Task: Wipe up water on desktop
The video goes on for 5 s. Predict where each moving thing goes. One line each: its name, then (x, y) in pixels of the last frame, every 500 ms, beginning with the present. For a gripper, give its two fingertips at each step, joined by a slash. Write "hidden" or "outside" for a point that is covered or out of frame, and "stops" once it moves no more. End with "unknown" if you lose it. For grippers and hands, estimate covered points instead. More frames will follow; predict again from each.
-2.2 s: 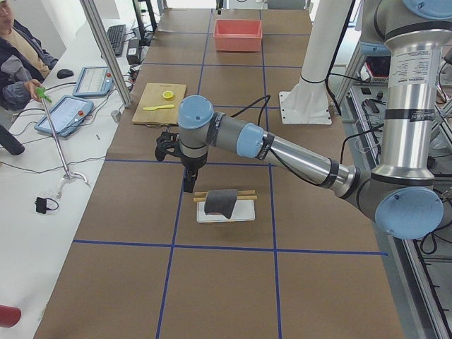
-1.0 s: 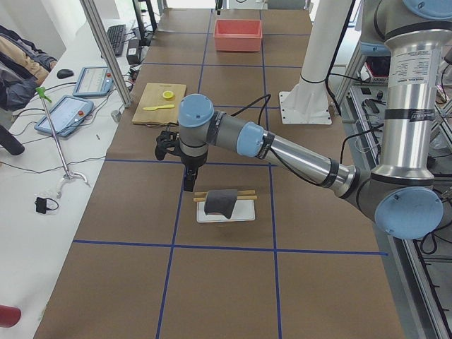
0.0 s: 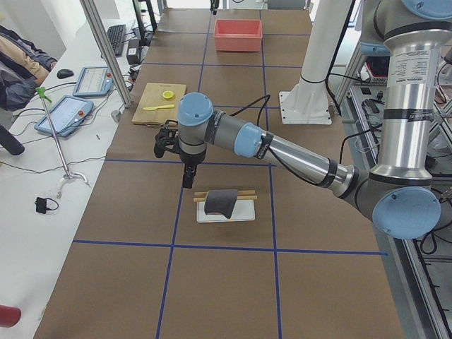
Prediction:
robot's left gripper: (188, 185)/(194, 163) (186, 183)/(192, 160) (197, 186)/(199, 164) (211, 203)/(210, 182) (215, 207)/(213, 187) (216, 210)/(214, 191) (216, 210)/(215, 194) (214, 201)/(214, 197) (216, 194)/(215, 189) stops

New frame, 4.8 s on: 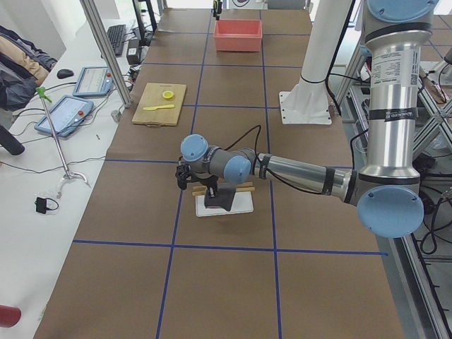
dark gray cloth: (220, 197) (220, 196) (215, 166) (207, 119) (205, 95) (207, 80) (213, 74) (217, 73) (220, 75) (222, 70) (226, 64)
robot's left gripper: (216, 195)/(215, 185) (216, 190)/(216, 189) (215, 165)/(215, 164) (200, 107)/(200, 107) (200, 77)/(200, 77) (203, 69)/(203, 69) (209, 63)/(209, 63) (213, 62)/(213, 61) (215, 63)/(214, 63) (211, 69)/(203, 57) (199, 84)/(190, 67)
robot's right gripper: (217, 21)/(215, 18) (217, 21)/(215, 18) (217, 21)/(214, 18) (211, 30)/(209, 27) (215, 51)/(212, 47) (223, 62)/(218, 57) (223, 66)/(218, 60) (226, 72)/(221, 68) (224, 71)/(224, 71) (225, 65)/(225, 65) (223, 61)/(223, 60)

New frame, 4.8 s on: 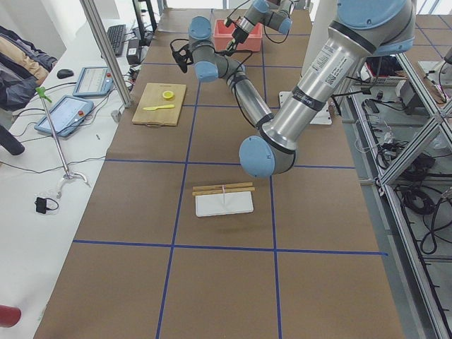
dark gray cloth: (223, 66) (230, 61) (233, 69) (235, 77) (237, 85) (237, 84) (238, 84) (237, 69) (236, 46) (236, 28) (237, 31)
robot's left gripper: (203, 77)/(193, 61) (195, 100)/(188, 83) (190, 108)/(184, 91) (188, 107)/(181, 90) (183, 113)/(177, 94) (176, 134)/(172, 114) (173, 155)/(172, 135) (172, 167)/(173, 146) (172, 168)/(173, 147) (173, 170)/(173, 149) (173, 172)/(173, 150)
robot's right gripper: (222, 61)/(222, 61) (231, 60)/(232, 59) (237, 59)/(237, 58) (240, 79)/(240, 79) (237, 79)/(237, 79) (238, 64)/(238, 63) (241, 79)/(241, 79) (241, 68)/(241, 68) (237, 39)/(237, 38) (239, 20)/(239, 20) (243, 16)/(243, 16)

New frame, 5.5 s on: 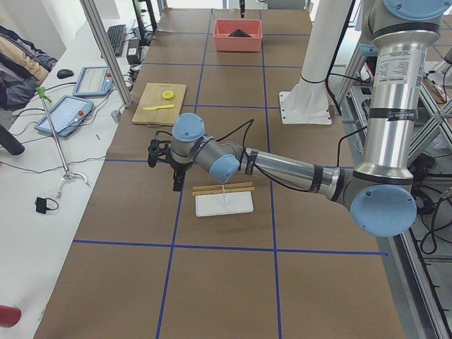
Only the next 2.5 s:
robot's left gripper: (176, 188)/(179, 167) (184, 212)/(191, 191) (192, 223)/(198, 200) (194, 225)/(199, 203) (192, 222)/(197, 200) (189, 219)/(195, 197)

